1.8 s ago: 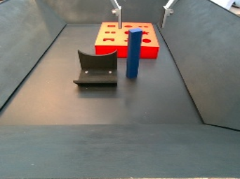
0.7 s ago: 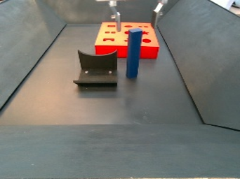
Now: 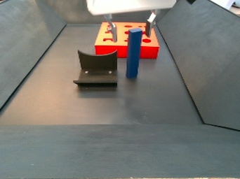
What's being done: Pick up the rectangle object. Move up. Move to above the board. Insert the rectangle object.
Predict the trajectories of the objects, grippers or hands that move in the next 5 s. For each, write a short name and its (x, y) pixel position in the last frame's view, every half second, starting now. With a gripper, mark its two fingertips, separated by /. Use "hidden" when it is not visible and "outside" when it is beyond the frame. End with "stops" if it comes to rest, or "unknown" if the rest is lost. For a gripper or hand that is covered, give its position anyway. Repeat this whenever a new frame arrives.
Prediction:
blue rectangular block: (134, 53) (134, 53) (132, 53) (131, 53) (130, 52) (130, 38) (131, 22) (131, 9) (133, 3) hidden hidden
gripper: (117, 40)/(145, 36) (117, 49)/(144, 44) (124, 49)/(136, 46) (122, 47)/(134, 45) (123, 47)/(135, 45) (124, 30)/(137, 29) (124, 11)/(139, 11) outside outside outside outside

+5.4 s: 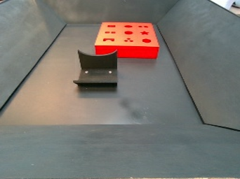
blue rectangular block: hidden hidden hidden hidden (108, 1) (104, 2) (101, 4) (102, 5) (103, 6) (104, 6) (105, 7)

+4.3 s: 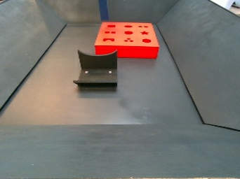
blue rectangular block: (103, 6) (104, 7) (105, 8) (107, 9) (107, 10) (108, 10) (108, 10) stops

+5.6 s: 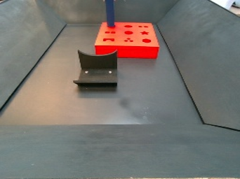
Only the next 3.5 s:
blue rectangular block: (110, 11) (110, 11) (110, 11) (110, 11) (110, 13) (110, 15) (110, 16) (111, 17)
gripper: outside outside outside (105, 1)/(114, 1) (105, 3)/(114, 3) (104, 6)/(113, 5) (105, 9)/(114, 9) (106, 11)/(114, 10)

